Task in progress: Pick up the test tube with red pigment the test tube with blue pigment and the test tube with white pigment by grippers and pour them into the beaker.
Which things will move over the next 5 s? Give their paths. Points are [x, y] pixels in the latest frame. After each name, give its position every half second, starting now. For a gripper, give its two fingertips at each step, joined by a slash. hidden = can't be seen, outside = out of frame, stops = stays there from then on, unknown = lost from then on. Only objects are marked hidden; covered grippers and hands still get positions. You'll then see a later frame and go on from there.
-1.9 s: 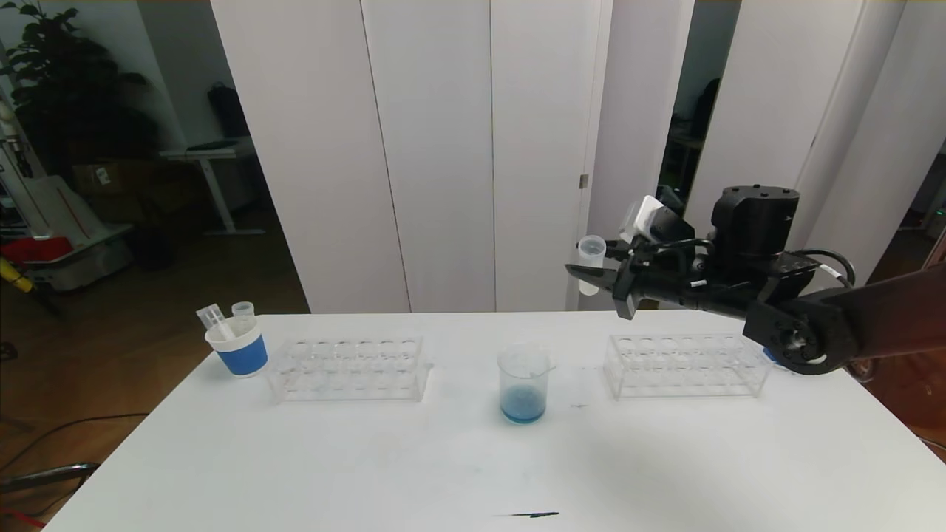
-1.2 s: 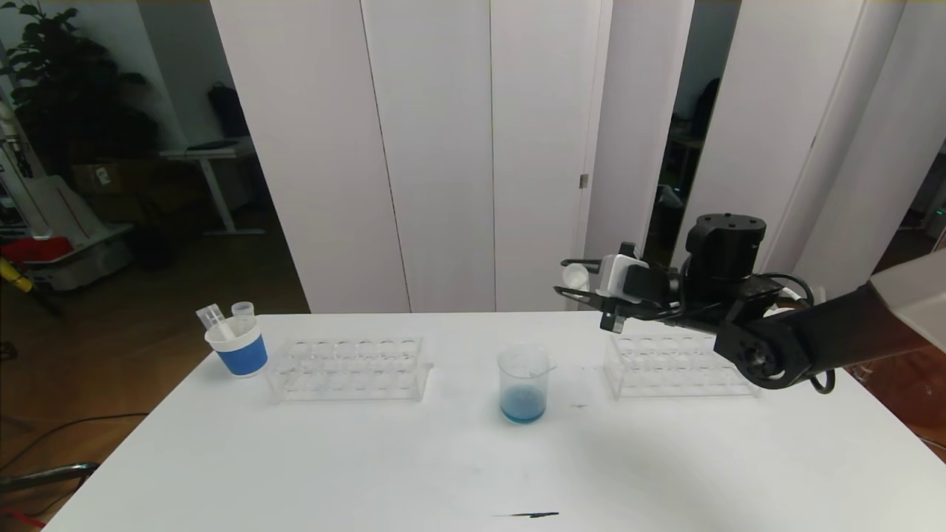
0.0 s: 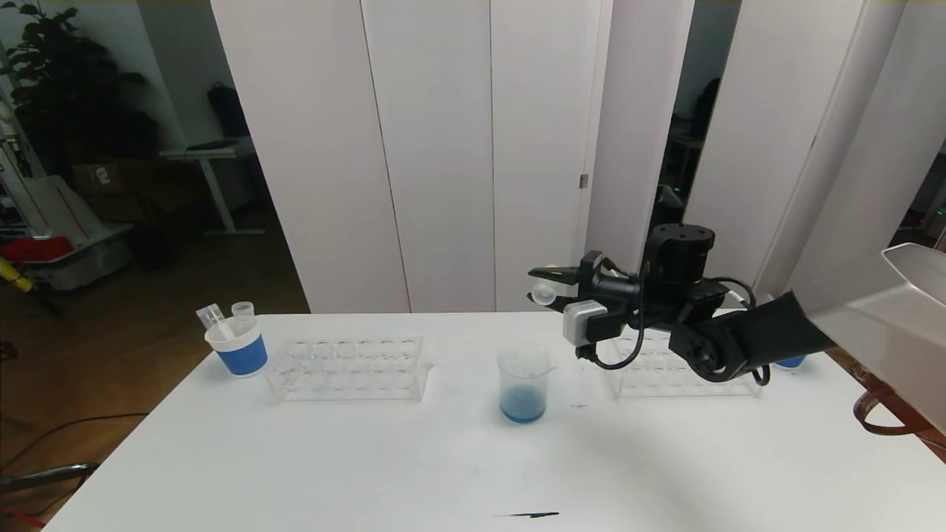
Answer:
clear test tube with white pigment: [547, 288] [539, 279] [535, 276] [533, 271] [529, 263] [523, 254] [514, 225] [538, 166] [636, 149] [733, 132] [803, 169]
black robot gripper: [528, 296]/[529, 272] [522, 289]/[520, 267] [517, 286]/[516, 266] [516, 282]/[514, 263] [512, 275]/[509, 257] [506, 266]/[503, 250] [496, 238]/[495, 217] [516, 175]/[520, 151] [614, 149]/[627, 140] [712, 123]/[734, 128] [786, 156]/[809, 163]

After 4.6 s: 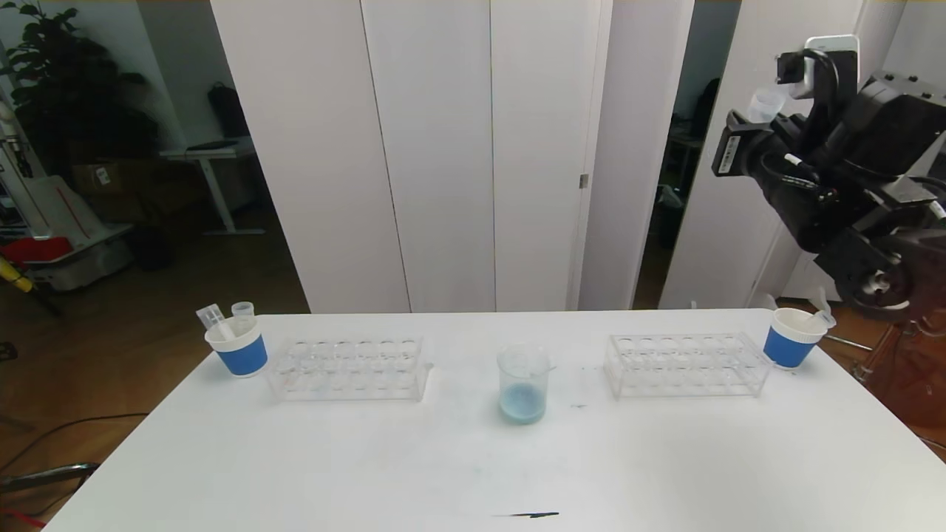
clear test tube with white pigment: [752, 129] [816, 179] [847, 224] [829, 261] [811, 297] [799, 315] [797, 313] [798, 309] [795, 317] [794, 329] [794, 331]
black robot gripper: [732, 118]/[755, 126] [799, 165]/[823, 173] [831, 210]/[855, 216] [810, 250]/[835, 254] [789, 290]/[814, 293] [776, 303]/[802, 306] [774, 301]/[801, 304] [774, 297]/[801, 300] [769, 294]/[807, 299] [763, 288]/[818, 297] [767, 279]/[828, 289]

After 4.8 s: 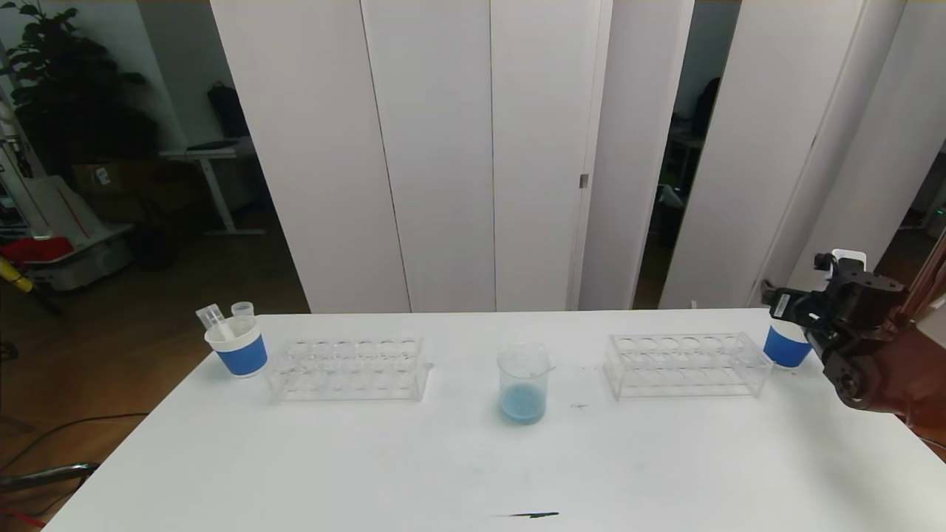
black robot gripper: [764, 284]/[825, 294] [771, 271]/[832, 282] [772, 267]/[835, 277] [769, 270]/[832, 281] [774, 270]/[836, 281] [787, 258]/[849, 269] [799, 245]/[863, 257] [839, 194]/[904, 206] [896, 175]/[941, 188] outside outside

